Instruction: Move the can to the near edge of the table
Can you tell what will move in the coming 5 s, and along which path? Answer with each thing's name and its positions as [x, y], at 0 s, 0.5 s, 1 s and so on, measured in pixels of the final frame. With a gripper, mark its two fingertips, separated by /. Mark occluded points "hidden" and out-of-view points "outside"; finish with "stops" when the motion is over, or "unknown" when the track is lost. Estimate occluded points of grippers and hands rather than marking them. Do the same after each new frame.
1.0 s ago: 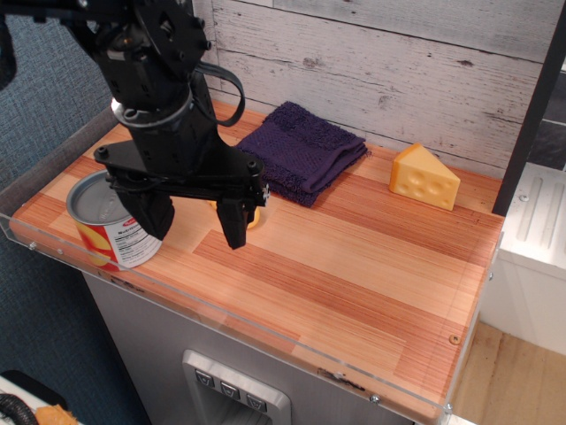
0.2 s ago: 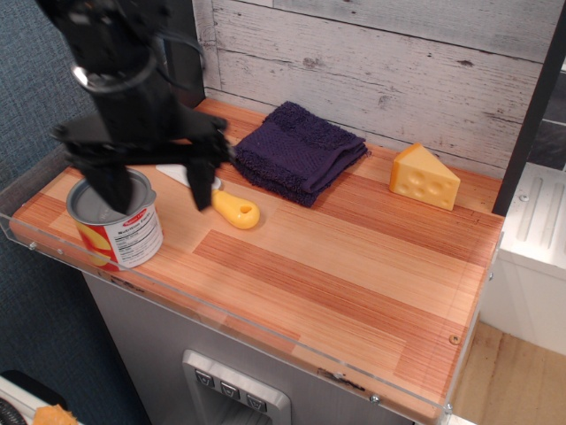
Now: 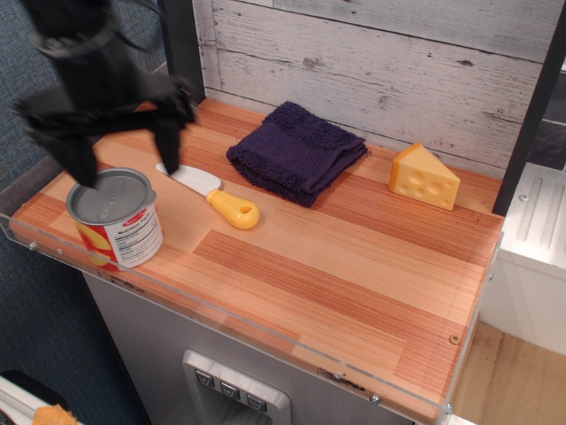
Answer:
food can with gray lid: [116, 220] [116, 220] [116, 220] [128, 225] [149, 233] [208, 256] [261, 267] [315, 270] [363, 272] [387, 275] [392, 275]
black robot gripper: [88, 186]/[172, 173] [22, 162]/[99, 137] [11, 179]/[75, 147] [39, 207]/[98, 172] [83, 229]/[136, 191] [152, 248]/[205, 209] [209, 266]/[260, 221] [263, 269]/[312, 224] [309, 270]/[357, 225] [327, 261]/[375, 222] [285, 231]/[348, 209]

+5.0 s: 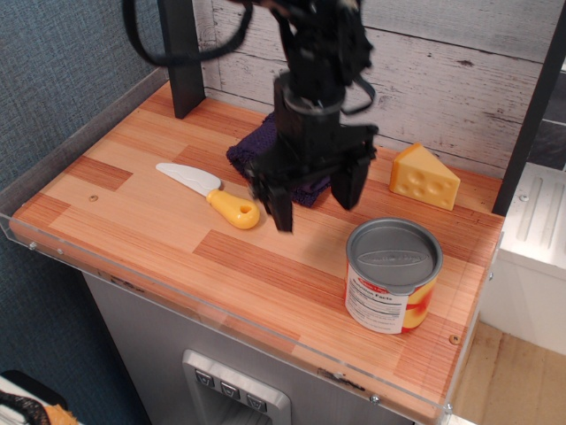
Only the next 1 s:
black robot gripper: [285, 231]/[348, 209] [220, 195]/[284, 182] [156, 160]/[221, 155]

